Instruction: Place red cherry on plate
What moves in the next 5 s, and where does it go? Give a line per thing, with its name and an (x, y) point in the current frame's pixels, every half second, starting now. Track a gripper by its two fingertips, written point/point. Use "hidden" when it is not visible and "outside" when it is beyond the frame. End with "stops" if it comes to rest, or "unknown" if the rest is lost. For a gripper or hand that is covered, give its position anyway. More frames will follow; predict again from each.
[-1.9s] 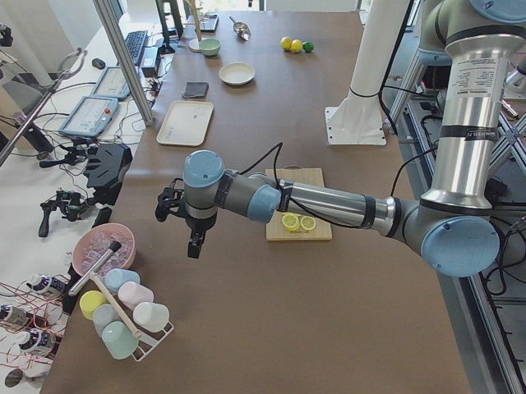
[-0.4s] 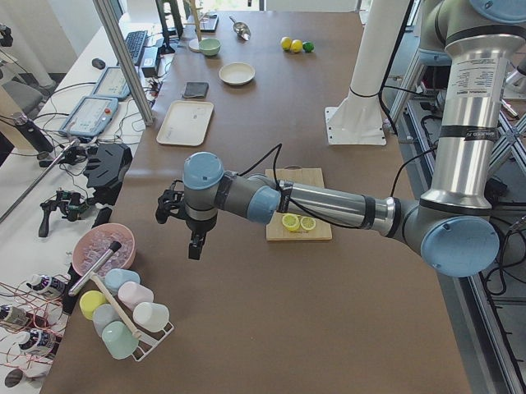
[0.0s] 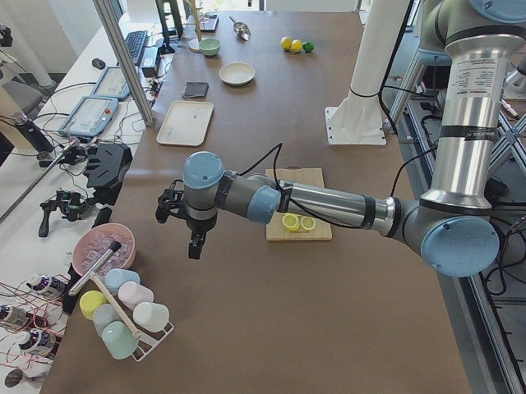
cream round plate: (237, 74) (237, 74) (237, 74) (237, 74) (237, 74) (237, 74) (238, 75) (239, 76) (238, 83) (237, 89) (240, 98)
robot's left gripper: (196, 256)/(204, 229) (196, 256)/(204, 229) (196, 252)/(204, 226) (195, 235)/(207, 211) (194, 223)/(208, 201) stops
robot's right gripper: (249, 9)/(250, 3) (249, 9)/(250, 3) (246, 14)/(247, 8) (241, 32)/(242, 27) (240, 50)/(240, 45) (242, 68)/(241, 61) (242, 72)/(242, 69) (238, 69)/(238, 69) (236, 67)/(236, 67) (234, 71)/(234, 71) (243, 97)/(243, 97)

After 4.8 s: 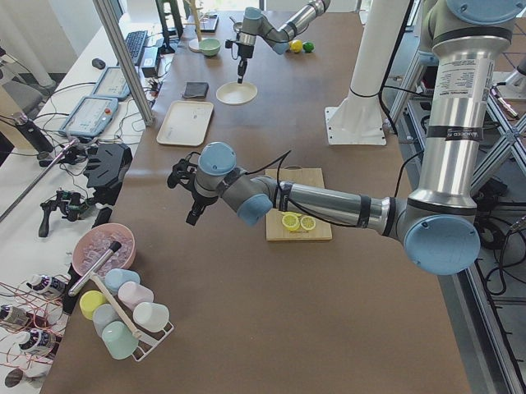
cream round plate: (237, 93) (246, 108) (254, 122) stops
robot's left gripper: (193, 221)/(206, 198) (193, 222)/(206, 199) (192, 220)/(205, 198) (190, 216)/(204, 194) (205, 197)/(215, 176) (240, 187)/(245, 168) (266, 197)/(268, 179) (276, 198)/(277, 182) (277, 199)/(278, 186) (277, 197)/(278, 191) (275, 189)/(276, 188)
robot's right gripper: (239, 86)/(239, 86) (250, 108)/(250, 108) (255, 112)/(255, 112) (253, 109)/(254, 107) (243, 90)/(246, 85) (235, 79)/(237, 73) stops

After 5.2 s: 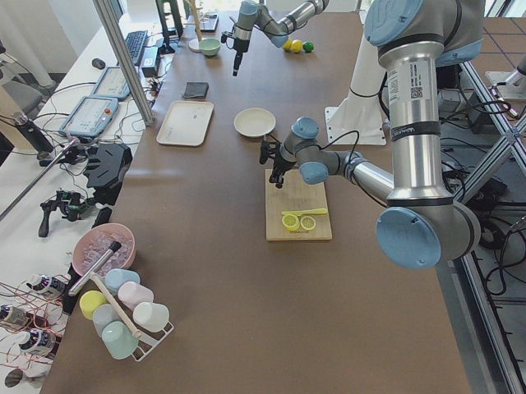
dark red cherry pair: (278, 182) (258, 134) (258, 125) (259, 119) (258, 123) (257, 124) hidden hidden hidden (257, 124) (257, 124)
robot's left gripper: (271, 182)/(271, 181) (253, 141)/(253, 140) (257, 111)/(257, 110) (255, 117)/(255, 115) (251, 122)/(251, 113) (233, 128)/(238, 115) (200, 149)/(211, 137) (181, 186)/(192, 171) (182, 225)/(194, 205) (192, 253)/(201, 227) (200, 273)/(207, 245)
robot's right gripper: (234, 79)/(236, 72) (234, 78)/(236, 72) (233, 78)/(235, 72) (233, 77)/(235, 71) (230, 74)/(233, 68) (230, 55)/(232, 49) (236, 33)/(237, 24) (244, 15)/(243, 8) (247, 9)/(247, 3) (247, 5)/outside (249, 6)/outside

